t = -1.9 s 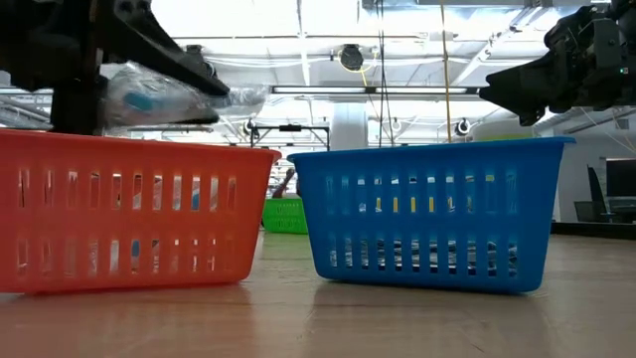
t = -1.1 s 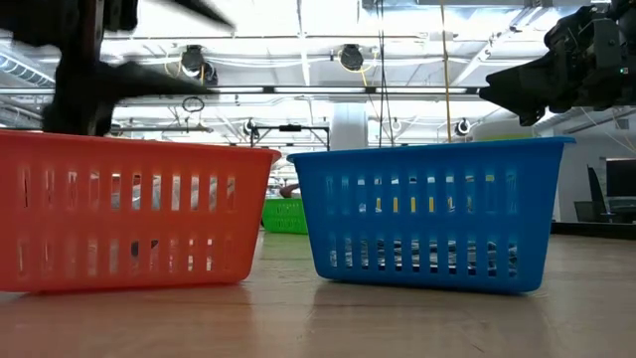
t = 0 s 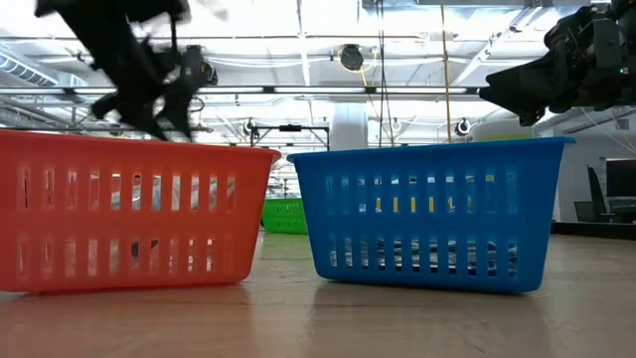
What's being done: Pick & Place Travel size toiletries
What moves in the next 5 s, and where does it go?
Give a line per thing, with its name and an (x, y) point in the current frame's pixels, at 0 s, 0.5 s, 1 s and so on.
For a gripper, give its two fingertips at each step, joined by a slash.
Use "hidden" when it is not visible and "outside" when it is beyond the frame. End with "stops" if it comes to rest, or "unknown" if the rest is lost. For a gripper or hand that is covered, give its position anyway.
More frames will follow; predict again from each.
red toothbrush in clear wrapper: hidden hidden hidden hidden hidden hidden (207, 93) (183, 93) (144, 93) (178, 137) (171, 164)
robot's left gripper: (174, 144)/(193, 141) (134, 176)/(157, 176) (136, 212)/(159, 213) (131, 225)/(153, 228) (137, 227)/(145, 228) (158, 194)/(160, 194) (202, 131)/(203, 130) (245, 56)/(246, 55) (193, 71)/(193, 70) (210, 126)/(221, 105) (215, 74)/(228, 35)

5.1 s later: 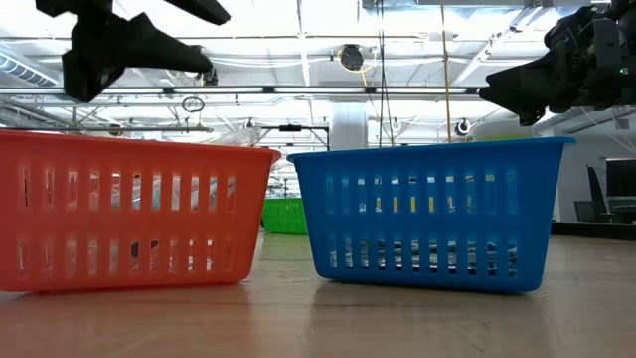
green and white toothbrush: hidden hidden hidden hidden hidden hidden hidden hidden (243, 47) (207, 136) (153, 191)
robot's left gripper: (213, 65)/(224, 26) (185, 110)/(204, 89) (128, 187)/(155, 187) (87, 203)/(113, 209) (78, 228)/(104, 232) (99, 232)/(105, 233) (133, 213)/(135, 213) (208, 119)/(209, 118) (265, 48)/(266, 48) (242, 128)/(243, 127) (202, 138)/(206, 133)

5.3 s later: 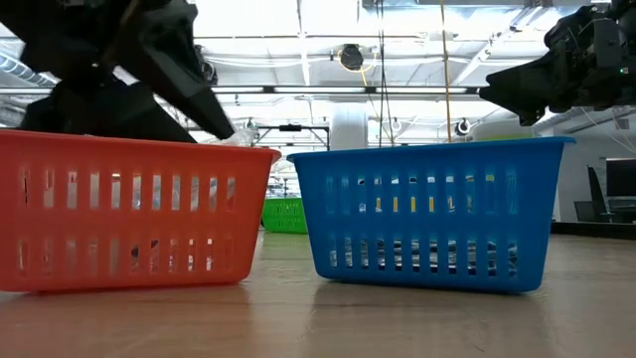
robot's left gripper: (207, 154)/(227, 134) (241, 26)/outside (211, 136)/(237, 134) (185, 207)/(209, 209) (174, 229)/(199, 228) (189, 227)/(190, 227) (214, 164)/(214, 164) (231, 128)/(231, 128) (155, 210)/(177, 208) (165, 225)/(195, 223) (167, 236)/(186, 237)

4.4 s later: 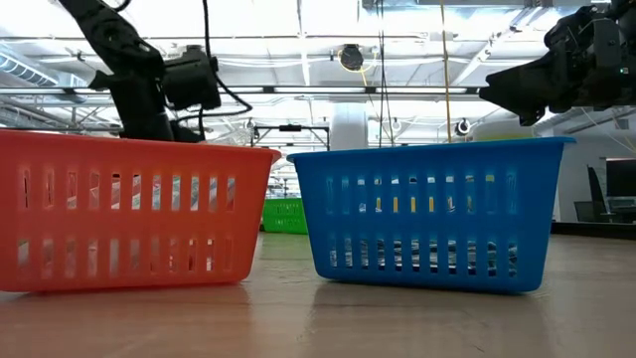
robot's left gripper: (168, 220)/(198, 217) (165, 236)/(187, 238) (175, 237)/(176, 237) (133, 232)/(133, 232) (143, 206)/(143, 206) (154, 198)/(161, 197) (144, 202)/(163, 201) (187, 199)/(197, 195) (187, 233)/(204, 235) (191, 235)/(198, 236) (209, 200)/(209, 200)

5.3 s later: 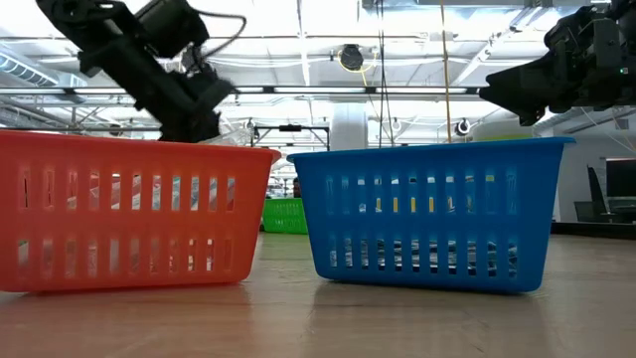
robot's left gripper: (232, 164)/(232, 164) (272, 138)/(272, 138) (307, 172)/(307, 172) (308, 175)/(315, 172) (264, 145)/(278, 143) (297, 182)/(308, 179) (302, 200)/(312, 197) (248, 149)/(258, 148) (240, 210)/(252, 209) (221, 220)/(247, 219) (217, 202)/(242, 203)

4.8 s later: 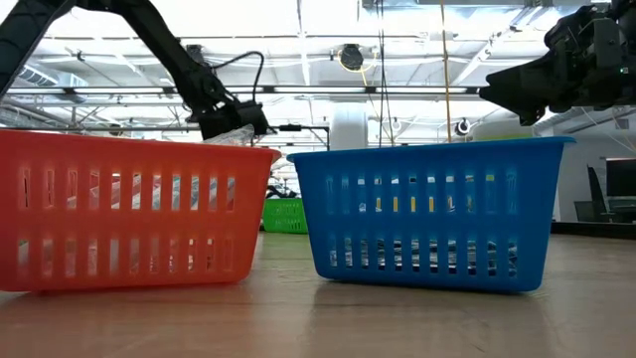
robot's left gripper: (221, 213)/(247, 212) (212, 206)/(236, 208) (206, 216)/(229, 219) (209, 222)/(216, 223) (203, 233)/(214, 235) (217, 228)/(217, 228) (239, 157)/(239, 157) (316, 138)/(316, 137) (323, 175)/(323, 175) (304, 175)/(318, 165) (238, 182)/(255, 177)

